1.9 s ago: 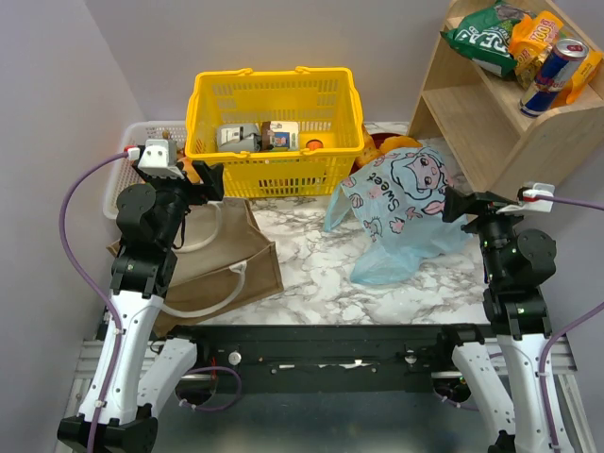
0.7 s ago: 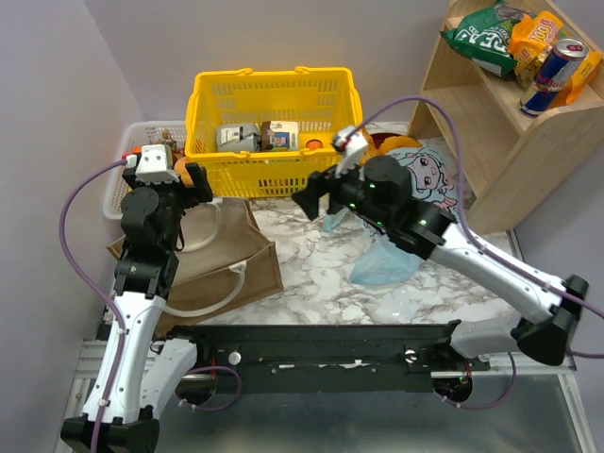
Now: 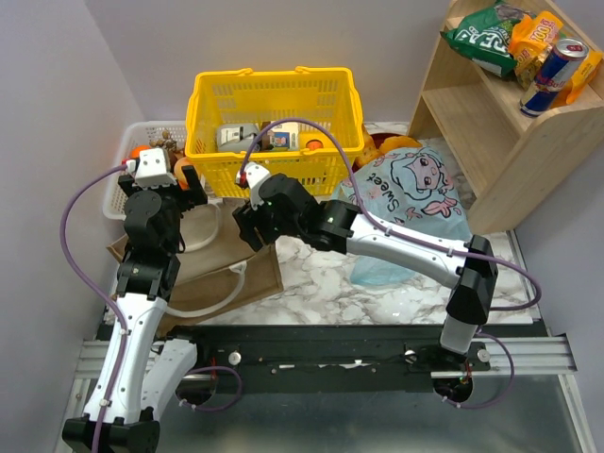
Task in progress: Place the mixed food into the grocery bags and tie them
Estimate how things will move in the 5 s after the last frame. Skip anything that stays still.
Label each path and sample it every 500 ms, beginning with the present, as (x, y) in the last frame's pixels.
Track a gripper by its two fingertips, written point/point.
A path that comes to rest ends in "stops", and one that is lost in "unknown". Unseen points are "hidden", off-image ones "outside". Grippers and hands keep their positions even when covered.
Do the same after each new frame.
brown tote bag: (200, 262) (242, 244) (269, 229) (276, 220) (281, 211) (293, 209) (300, 213) stops
robot's left gripper: (154, 177)/(193, 171) (158, 176)/(196, 171) (176, 154)/(214, 155) (198, 157)/(233, 160) (215, 177)/(246, 178) (238, 175)/(238, 175) (251, 186)/(252, 186) (250, 184)/(250, 184) stops
robot's right gripper: (241, 236)/(259, 219) (279, 215)/(279, 215) (365, 205)/(365, 205) (364, 205)/(364, 205) (358, 204)/(358, 204) (361, 199)/(361, 199) (365, 203)/(383, 198) (407, 126)/(451, 123) (530, 90)/(583, 102) (533, 78)/(582, 84) (539, 70)/(571, 72)

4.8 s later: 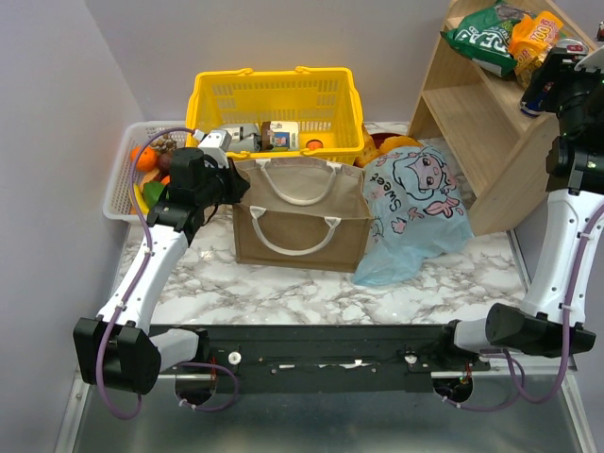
Red Bull can: (553, 77) (555, 67) (517, 68) (402, 117) (320, 176) hidden hidden hidden hidden hidden hidden
robot's right gripper: (536, 69)/(578, 73) (542, 69)/(569, 71) (525, 52)/(554, 49) (371, 113)/(389, 101) (308, 206)/(320, 195) (316, 239)/(326, 228) (318, 247)/(332, 231) (315, 239)/(332, 220) (405, 104)/(449, 91) (544, 43)/outside (530, 67)/(582, 57)

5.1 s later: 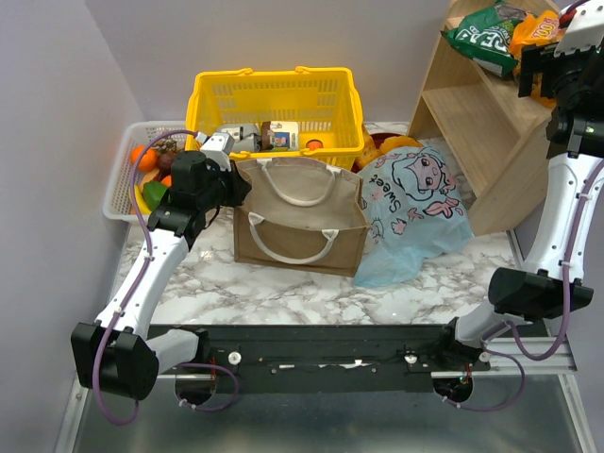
orange snack bag: (553, 59) (553, 57) (534, 46) (426, 95) (293, 208) (292, 235) stops
green chip bag: (498, 39) (498, 39) (498, 39) (498, 39) (498, 39) (498, 39) (498, 39) (498, 39) (493, 37) (415, 67) (310, 151)
robot's right gripper: (529, 67)/(581, 56) (555, 59)/(572, 56) (595, 46)/outside (408, 66)/(418, 61) (291, 201)/(295, 197) (291, 206)/(313, 184) (417, 69)/(462, 46) (458, 60)/(498, 34) (489, 44)/(493, 41) (427, 34)/(427, 34) (331, 127)/(331, 127)

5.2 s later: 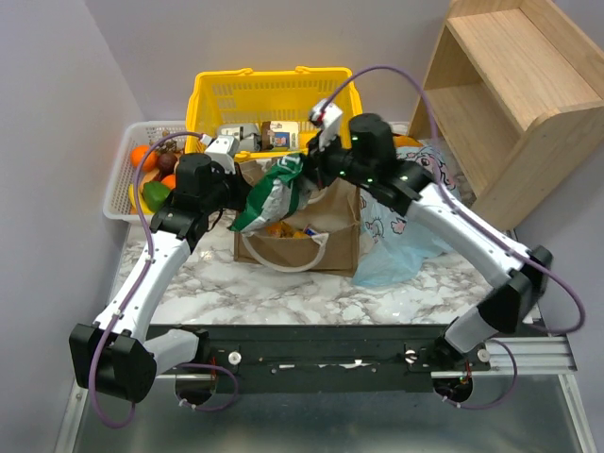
brown tote bag: (297, 216) (294, 219) (292, 221) (292, 221) (292, 221) (291, 220) (287, 218) (279, 219) (266, 223) (227, 238) (210, 253)
orange snack bag: (292, 240) (290, 244) (290, 244) (290, 244) (288, 244) (283, 242) (275, 238) (264, 238) (252, 247) (218, 268) (192, 278)
green chip bag: (274, 193) (283, 215) (281, 227) (284, 228) (293, 232) (295, 230) (294, 226) (287, 224) (277, 231) (237, 251) (201, 270)
robot's left gripper: (251, 188)/(252, 188) (250, 190)/(250, 190) (250, 190)/(250, 190) (249, 189)/(250, 189) (249, 190)/(249, 190) (240, 187)/(240, 187) (228, 187)/(228, 187) (212, 185)/(212, 185) (197, 208)/(197, 208) (154, 227)/(154, 226) (124, 214)/(160, 195)
robot's right gripper: (295, 169)/(295, 169) (314, 209)/(314, 209) (298, 227)/(316, 213) (301, 208)/(314, 195) (279, 243)/(281, 241) (304, 201)/(333, 179) (387, 200)/(420, 191) (380, 198)/(412, 189) (339, 216)/(365, 203) (281, 250)/(301, 232) (233, 262)/(251, 243)

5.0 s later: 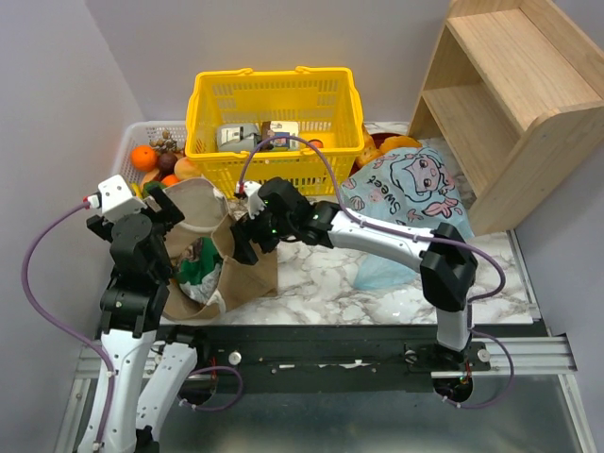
brown tote bag: (210, 253) (159, 264) (152, 265) stops
orange snack bag: (192, 278) hidden hidden (135, 279) hidden hidden hidden hidden hidden (135, 279) (135, 279)
green chip bag: (201, 270) (154, 281) (160, 277) (160, 275) (160, 275) (160, 275) (160, 275) (160, 275) (160, 271) stops
light blue printed plastic bag: (409, 213) (409, 213) (409, 213) (409, 213) (383, 219) (356, 225) (330, 230) (321, 234) stops
robot's left gripper: (124, 214)/(160, 195) (146, 161)/(186, 150) (160, 149)/(199, 143) (248, 151)/(282, 159) (296, 196)/(323, 201) (294, 188)/(320, 202) (264, 152)/(294, 171) (238, 146)/(269, 153) (153, 137)/(183, 121) (155, 157)/(176, 141) (172, 175)/(191, 157)
robot's right gripper: (233, 262)/(251, 244) (180, 273)/(195, 254) (233, 295)/(245, 269) (328, 228)/(360, 216) (371, 230)/(399, 221) (377, 210)/(377, 210) (342, 219)/(342, 219) (337, 214)/(337, 214) (345, 228)/(345, 228) (346, 225)/(346, 225) (345, 222)/(345, 222)

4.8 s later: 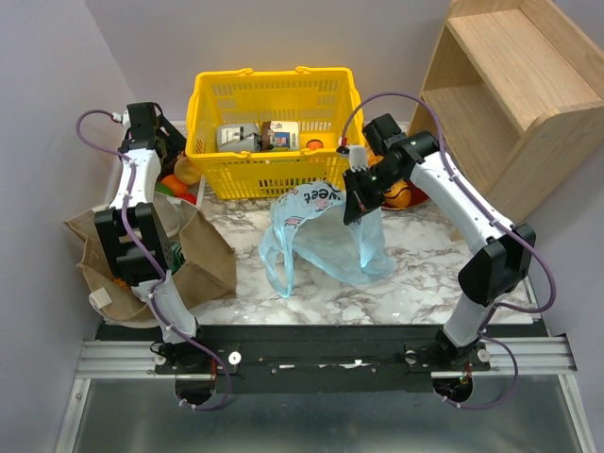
light blue printed plastic bag: (325, 235) (325, 234) (325, 233) (326, 233) (328, 234) (329, 234) (333, 231) (337, 226) (335, 224) stops
yellow-orange peach: (188, 170) (188, 174) (177, 153) (259, 162) (323, 193) (336, 218) (338, 240) (339, 259) stops
robot's left gripper: (164, 165)/(184, 147) (179, 181)/(193, 165) (157, 152)/(176, 137) (228, 151)/(254, 151) (329, 183)/(349, 200) (327, 216)/(344, 234) (321, 208)/(344, 230) (240, 128)/(272, 140) (146, 137)/(176, 123) (146, 131)/(168, 117) (161, 150)/(178, 139)

